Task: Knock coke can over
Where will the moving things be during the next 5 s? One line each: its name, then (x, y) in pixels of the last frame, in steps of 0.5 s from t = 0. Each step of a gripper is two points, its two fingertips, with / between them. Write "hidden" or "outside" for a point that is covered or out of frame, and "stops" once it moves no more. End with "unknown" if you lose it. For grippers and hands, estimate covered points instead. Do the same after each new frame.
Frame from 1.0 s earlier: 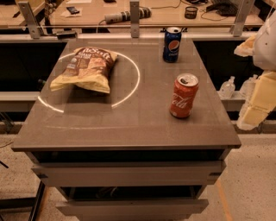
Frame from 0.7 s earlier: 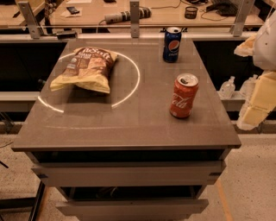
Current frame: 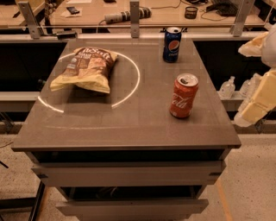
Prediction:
robot gripper: (238, 122)/(240, 50) (233, 119)/(241, 52) (227, 115)/(241, 55) (196, 128)/(216, 72) (195, 131)/(224, 82) (184, 125)/(214, 78) (173, 120)/(204, 74) (166, 114)/(198, 71) (169, 110)/(202, 70) (171, 111)/(198, 71) (175, 118)/(194, 76)

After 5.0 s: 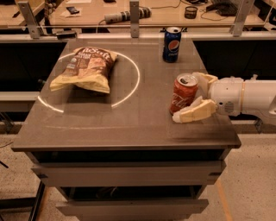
red Coca-Cola can: (184, 96) (184, 96) (183, 93) (180, 85) (173, 70) (158, 72) (145, 79) (151, 79) (165, 73) (178, 75) (183, 82)
robot gripper: (175, 118)/(194, 76) (172, 110)/(187, 82) (171, 103)/(182, 82) (169, 93)/(177, 75) (163, 79)/(168, 60) (149, 84)/(154, 66) (141, 92)/(144, 75) (150, 93)/(152, 75) (167, 88)/(165, 71) (181, 90)/(177, 73) (185, 97)/(182, 80)

